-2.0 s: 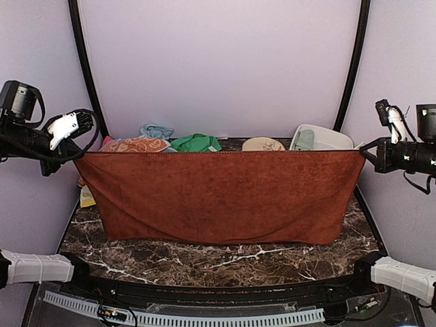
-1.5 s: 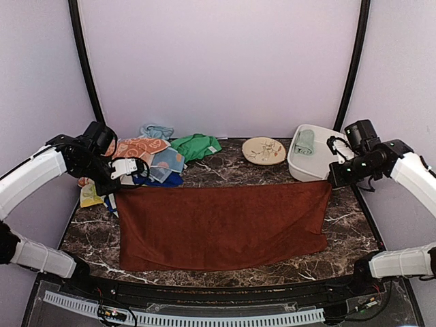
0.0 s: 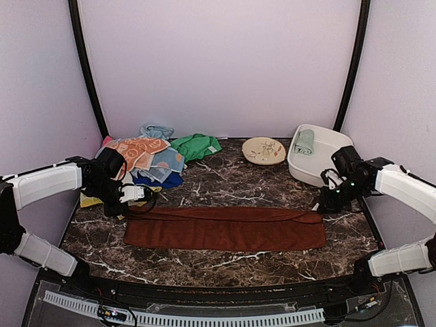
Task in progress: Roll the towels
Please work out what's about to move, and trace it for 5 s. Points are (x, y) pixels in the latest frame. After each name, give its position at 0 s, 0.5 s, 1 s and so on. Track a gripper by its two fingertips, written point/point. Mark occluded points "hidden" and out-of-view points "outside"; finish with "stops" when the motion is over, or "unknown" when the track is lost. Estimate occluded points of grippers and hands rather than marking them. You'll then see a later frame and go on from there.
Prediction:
rust-red towel: (225, 229) (226, 229) (227, 230) (229, 219) (230, 219) (229, 226) (229, 230) stops
robot's left gripper: (126, 209)/(126, 211) (126, 216)/(126, 217) (126, 216)/(126, 218) (129, 181)/(129, 182) (134, 179)/(134, 180) (129, 202)/(129, 203) (129, 214)/(129, 215) (129, 216)/(129, 217) (130, 231)/(130, 232) (126, 228)/(126, 241) (131, 212)/(131, 226)
robot's right gripper: (318, 211)/(318, 211) (321, 229)/(321, 229) (329, 204)/(329, 204) (332, 177)/(332, 177) (331, 182)/(331, 182) (331, 205)/(331, 205) (334, 215)/(334, 215) (329, 225)/(329, 225) (331, 226)/(331, 226) (329, 224)/(338, 227) (317, 210)/(325, 213)

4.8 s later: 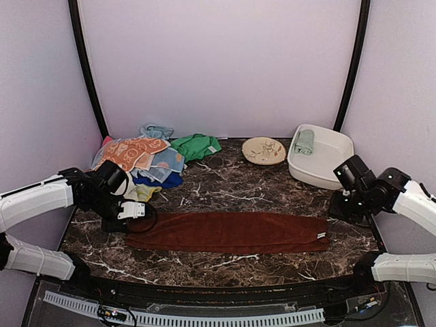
rust-red towel: (227, 232) (227, 232) (225, 231) (220, 229) stops
robot's left gripper: (128, 216)/(128, 232) (135, 219)/(135, 231) (130, 221)/(131, 230) (126, 217)/(127, 226) (127, 209)/(129, 219) (131, 217)/(133, 225) (131, 216)/(133, 224) (131, 217)/(133, 223) (132, 217)/(133, 222) (132, 214)/(134, 221) (128, 223)/(130, 233)
robot's right gripper: (328, 212)/(338, 215) (319, 225)/(328, 228) (317, 219)/(325, 222) (311, 206)/(316, 208) (317, 208)/(324, 212) (313, 241)/(317, 243) (307, 237)/(316, 239) (305, 235)/(315, 236) (309, 236)/(314, 237) (317, 233)/(323, 234) (298, 231)/(305, 233)

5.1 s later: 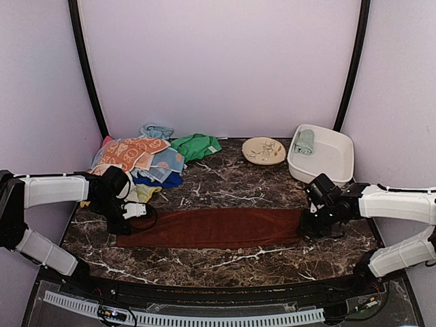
robot's left gripper: (128, 224)/(130, 234) (128, 226)/(130, 236) (128, 227)/(129, 236) (128, 225)/(129, 235) (129, 228)/(130, 237) (129, 236)/(129, 243) (129, 236)/(129, 243) (129, 232)/(129, 242) (128, 215)/(130, 228) (135, 222)/(137, 231) (135, 219)/(137, 229)
robot's right gripper: (297, 231)/(303, 233) (282, 230)/(288, 231) (295, 244)/(300, 244) (301, 240)/(307, 242) (309, 230)/(320, 235) (311, 231)/(319, 235) (319, 230)/(319, 230) (322, 235)/(327, 238) (310, 201)/(334, 211) (305, 206)/(324, 211) (309, 212)/(315, 214)

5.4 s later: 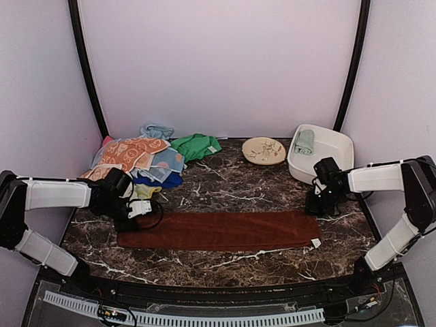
rust-red towel: (219, 231) (234, 230) (257, 224) (244, 225) (228, 226) (218, 226) (213, 226) stops
robot's left gripper: (135, 218)/(137, 229) (134, 212)/(137, 227) (136, 211)/(139, 225) (128, 206)/(132, 219) (125, 205)/(129, 218) (125, 205)/(129, 217) (123, 207)/(127, 219) (122, 206)/(127, 220) (122, 207)/(126, 220) (140, 205)/(143, 217) (178, 225)/(178, 236)
robot's right gripper: (307, 213)/(307, 213) (328, 207)/(328, 207) (347, 193)/(347, 193) (294, 190)/(294, 190) (226, 196)/(226, 196) (192, 201)/(192, 201) (175, 203)/(175, 203) (167, 215)/(167, 216) (157, 209)/(163, 215) (197, 185)/(203, 191) (239, 210)/(245, 215)

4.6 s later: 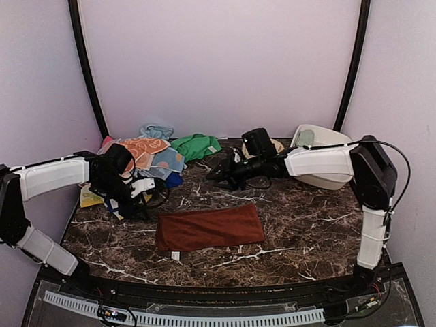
rust-red towel: (211, 228) (211, 228) (206, 224) (206, 228) (208, 229) (211, 227) (215, 229) (216, 231) (216, 229) (233, 222) (233, 219)
robot's left gripper: (146, 207)/(148, 219) (178, 231)/(178, 241) (161, 225)/(161, 235) (166, 204)/(167, 218) (167, 204)/(170, 213) (175, 194)/(178, 204) (193, 167)/(197, 179) (124, 124)/(142, 141) (114, 146)/(130, 165) (129, 164)/(140, 185) (159, 187)/(162, 211)
robot's right gripper: (206, 180)/(212, 186) (239, 210)/(244, 214) (244, 212)/(246, 214) (244, 222)/(247, 224) (244, 213)/(247, 214) (252, 230)/(252, 230) (253, 248)/(255, 249) (198, 205)/(203, 205) (187, 213)/(190, 213) (222, 196)/(225, 197) (223, 187)/(227, 191)

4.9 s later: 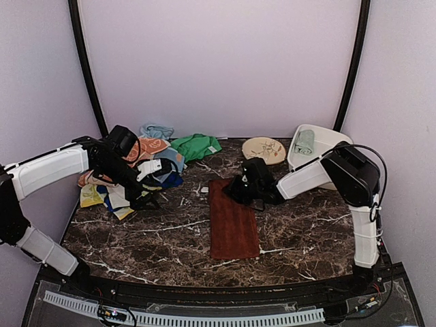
robot's left gripper: (155, 184)/(159, 208) (171, 190)/(172, 214) (199, 207)/(194, 233) (198, 209)/(193, 233) (180, 200)/(180, 221) (175, 200)/(174, 222) (213, 244)/(205, 263) (205, 246)/(199, 262) (203, 232)/(196, 255) (203, 239)/(197, 257) (202, 245)/(200, 251)
robot's right gripper: (224, 189)/(227, 192) (227, 188)/(231, 191) (234, 201)/(239, 205) (233, 186)/(237, 190) (234, 175)/(240, 178) (238, 223)/(243, 222) (234, 234)/(237, 234) (228, 235)/(231, 235) (230, 234)/(237, 234) (243, 215)/(262, 211) (261, 210)/(282, 199)

